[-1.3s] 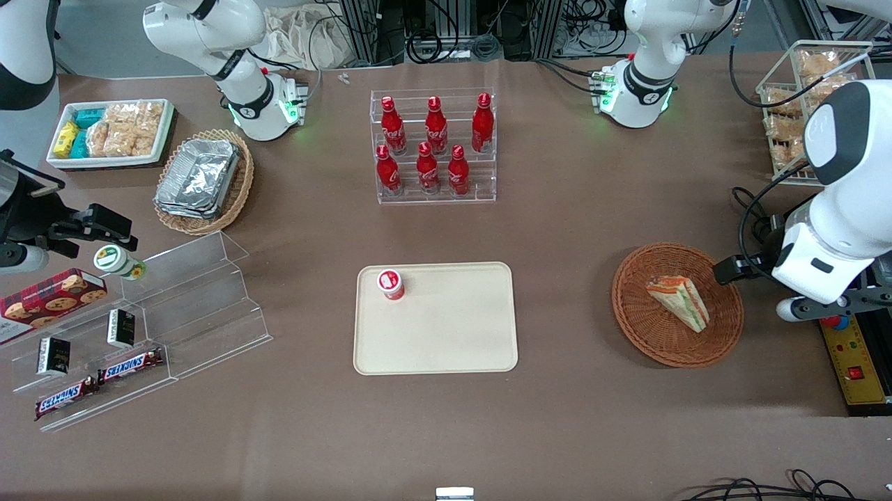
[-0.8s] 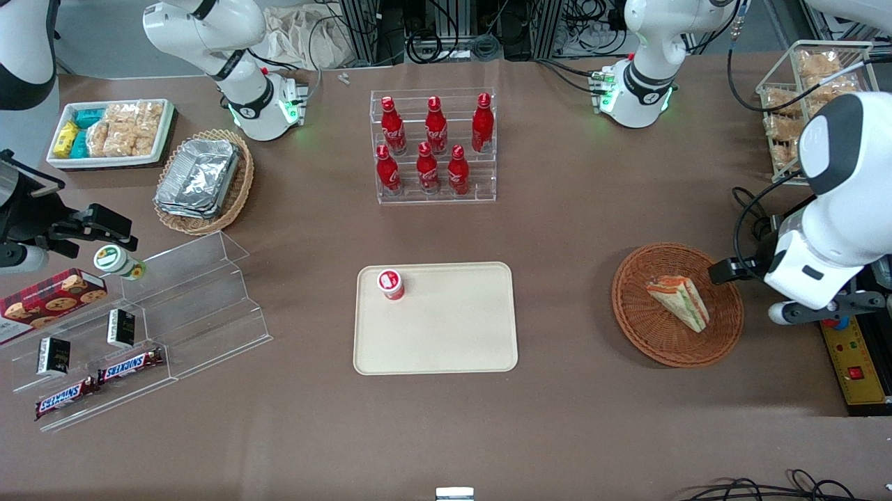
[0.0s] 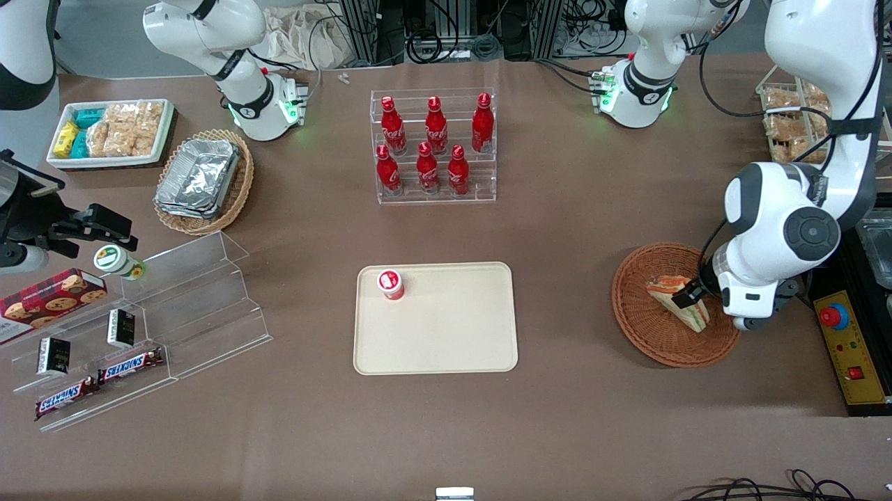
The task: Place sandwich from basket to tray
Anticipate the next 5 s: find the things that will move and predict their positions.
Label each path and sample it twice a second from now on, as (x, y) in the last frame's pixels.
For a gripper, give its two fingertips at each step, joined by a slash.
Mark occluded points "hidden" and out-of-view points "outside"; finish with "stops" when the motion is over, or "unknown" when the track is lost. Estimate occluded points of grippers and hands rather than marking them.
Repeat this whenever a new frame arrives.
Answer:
wrapped triangular sandwich: (679, 302) (679, 302) (679, 302) (685, 297) (714, 289) (680, 276) (587, 282) hidden hidden (485, 319) (485, 319)
gripper: (680, 300)/(709, 274) (673, 301)/(699, 275) (671, 304)/(691, 282) (679, 301)/(685, 294) (708, 288)/(716, 282) (688, 272)/(697, 270) (578, 261)/(587, 260) (508, 302)/(516, 303) (482, 307)/(489, 307) (485, 307)/(492, 307) (474, 311)/(497, 311)

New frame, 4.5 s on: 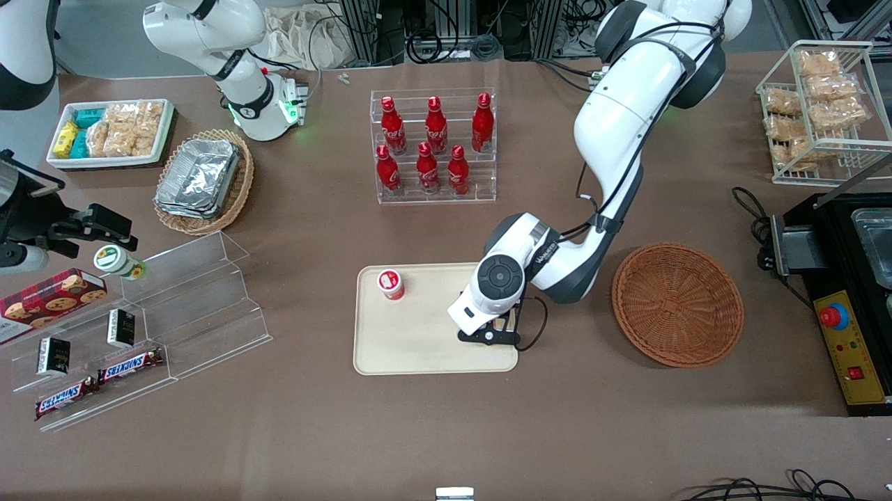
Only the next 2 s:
gripper: (485, 307)/(492, 307) (473, 312)/(498, 311) (473, 312)/(513, 309) (573, 306)/(620, 299) (648, 264)/(695, 255)

